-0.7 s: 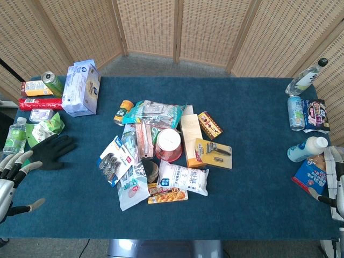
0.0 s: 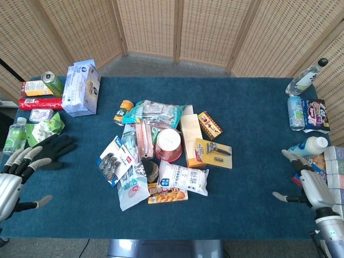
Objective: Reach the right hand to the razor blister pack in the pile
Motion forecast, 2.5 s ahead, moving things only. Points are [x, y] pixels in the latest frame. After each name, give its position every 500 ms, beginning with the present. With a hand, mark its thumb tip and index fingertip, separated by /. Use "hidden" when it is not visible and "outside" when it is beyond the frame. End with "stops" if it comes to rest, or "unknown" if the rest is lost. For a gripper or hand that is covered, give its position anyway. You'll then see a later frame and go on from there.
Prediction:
yellow razor blister pack: [213, 153] [213, 153] [213, 153] [213, 153] [215, 154] [224, 153]
left robot hand: [51, 197]/[51, 160] [50, 192]/[49, 157] [49, 190]/[47, 154] [46, 187]/[43, 152] stops
right robot hand: [273, 193]/[283, 151] [240, 186]/[238, 146] [212, 172]/[209, 135] [205, 167]/[204, 132] [204, 165]/[203, 136] [210, 160]/[211, 136]

